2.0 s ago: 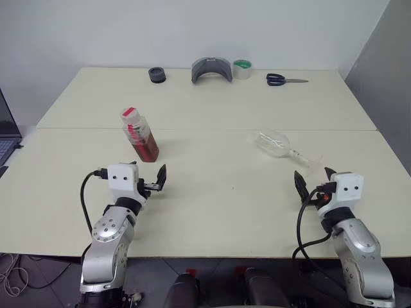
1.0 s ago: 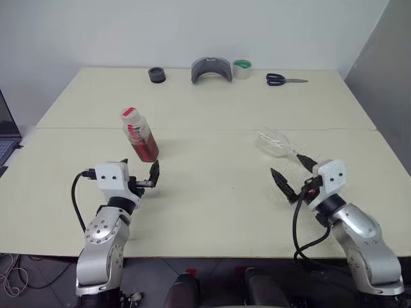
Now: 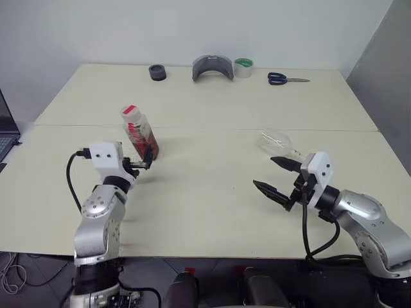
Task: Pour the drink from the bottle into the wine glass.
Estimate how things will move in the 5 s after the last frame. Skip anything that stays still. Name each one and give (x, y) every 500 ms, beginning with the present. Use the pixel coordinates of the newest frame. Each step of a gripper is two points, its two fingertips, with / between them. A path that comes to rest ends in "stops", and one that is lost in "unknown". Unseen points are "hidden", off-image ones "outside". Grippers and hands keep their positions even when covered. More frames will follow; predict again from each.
clear bottle of reddish drink: (141, 137) (141, 137) (141, 137) (141, 136) (157, 138) (193, 146) (224, 158) (237, 165) stops
bottle cap with red stripe: (130, 114) (130, 114) (130, 114) (132, 114) (149, 117) (189, 124) (225, 136) (239, 144) stops
left gripper: (121, 142)/(151, 144) (126, 127)/(156, 128) (129, 121)/(158, 121) (130, 121)/(155, 122) (149, 124)/(166, 126) (189, 131)/(205, 138) (226, 143)/(237, 155) (243, 150)/(248, 166) stops
right gripper: (253, 180)/(270, 158) (249, 175)/(267, 151) (247, 171)/(264, 147) (247, 170)/(265, 146) (250, 169)/(268, 146) (256, 167)/(276, 145) (246, 159)/(267, 138) (236, 154)/(257, 135) (232, 150)/(249, 134) (228, 145)/(241, 133) (230, 150)/(241, 132)

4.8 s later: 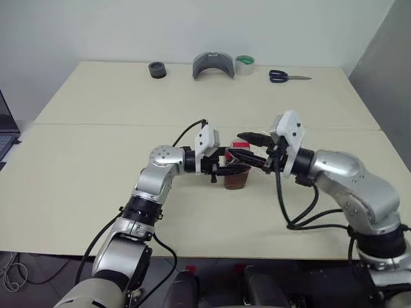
bottle cap with red stripe: (240, 146) (240, 144) (240, 141) (240, 141) (239, 141) (240, 142) (239, 141) (238, 141) stops
left gripper: (244, 151)/(250, 167) (243, 149)/(249, 166) (243, 146)/(248, 163) (243, 146)/(248, 163) (243, 147)/(248, 163) (243, 147)/(249, 164) (242, 147)/(248, 163) (241, 146)/(246, 162) stops
right gripper: (228, 150)/(237, 135) (232, 150)/(247, 128) (228, 144)/(252, 124) (223, 142)/(247, 125) (224, 141)/(241, 128) (229, 147)/(238, 129) (229, 146)/(244, 126) (226, 140)/(249, 126) (225, 141)/(242, 129) (226, 148)/(236, 132) (227, 154)/(241, 134)

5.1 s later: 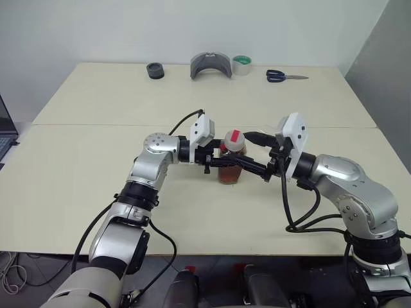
right gripper: (227, 155)/(243, 134) (224, 142)/(241, 123) (220, 140)/(238, 122) (225, 142)/(242, 124) (231, 143)/(249, 125) (227, 144)/(245, 125) (225, 139)/(243, 120) (224, 137)/(243, 118) (225, 138)/(244, 120) stops

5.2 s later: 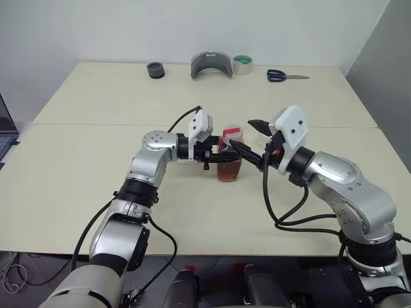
clear bottle of reddish drink: (230, 157) (230, 157) (230, 157) (230, 157) (229, 157) (226, 155) (219, 150) (200, 133) (165, 124) (141, 118) (140, 119)
bottle cap with red stripe: (233, 135) (233, 135) (233, 135) (233, 135) (234, 132) (254, 143) (302, 181) (311, 183) hidden hidden hidden
left gripper: (237, 141)/(243, 157) (237, 141)/(243, 157) (237, 141)/(243, 157) (237, 141)/(243, 157) (236, 141)/(242, 157) (233, 139)/(239, 154) (225, 134)/(232, 148) (202, 118)/(213, 128) (161, 108)/(175, 114) (133, 104)/(151, 107) (130, 110)/(157, 115)
right gripper: (229, 139)/(247, 121) (224, 139)/(242, 121) (220, 139)/(238, 123) (221, 137)/(239, 122) (221, 134)/(238, 120) (242, 145)/(258, 135) (292, 179)/(307, 176) (290, 183)/(314, 171) (247, 170)/(267, 151) (206, 155)/(224, 132) (204, 159)/(222, 137)

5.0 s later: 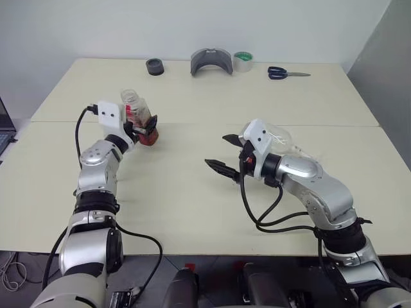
clear wine glass: (286, 144) (286, 144) (286, 144) (284, 144) (284, 144) (284, 144) (280, 136) (266, 108) (268, 118) (273, 132) (262, 134)
left gripper: (130, 110)/(157, 115) (122, 125)/(149, 130) (141, 133)/(166, 144) (185, 135)/(203, 154) (207, 140)/(221, 164) (210, 141)/(224, 164) (209, 142)/(224, 164) (200, 142)/(216, 161) (194, 146)/(210, 164) (194, 151)/(208, 169) (185, 146)/(202, 164)
right gripper: (204, 159)/(222, 137) (212, 174)/(228, 151) (233, 170)/(252, 149) (263, 157)/(286, 138) (280, 158)/(304, 135) (285, 156)/(300, 139) (282, 147)/(290, 142) (266, 122)/(272, 120) (265, 130)/(271, 129) (265, 142)/(272, 140) (254, 145)/(260, 143)

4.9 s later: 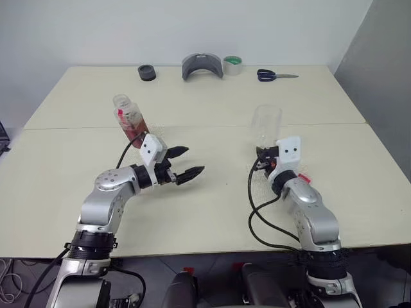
clear wine glass: (265, 137) (249, 123) (227, 123) (229, 126) (229, 126) (231, 126) (229, 126) (231, 126) stops
left gripper: (189, 148)/(205, 167) (170, 137)/(190, 151) (173, 135)/(194, 151) (175, 132)/(195, 148) (172, 127)/(193, 144) (172, 127)/(192, 146) (161, 144)/(182, 157) (120, 152)/(147, 156) (119, 135)/(145, 141) (121, 124)/(146, 132) (123, 119)/(148, 128)
right gripper: (257, 148)/(263, 146) (241, 133)/(248, 133) (222, 132)/(229, 132) (223, 135)/(230, 135) (221, 136)/(231, 134) (214, 143)/(237, 133) (234, 169)/(253, 155) (219, 187)/(235, 164) (211, 187)/(225, 162) stops

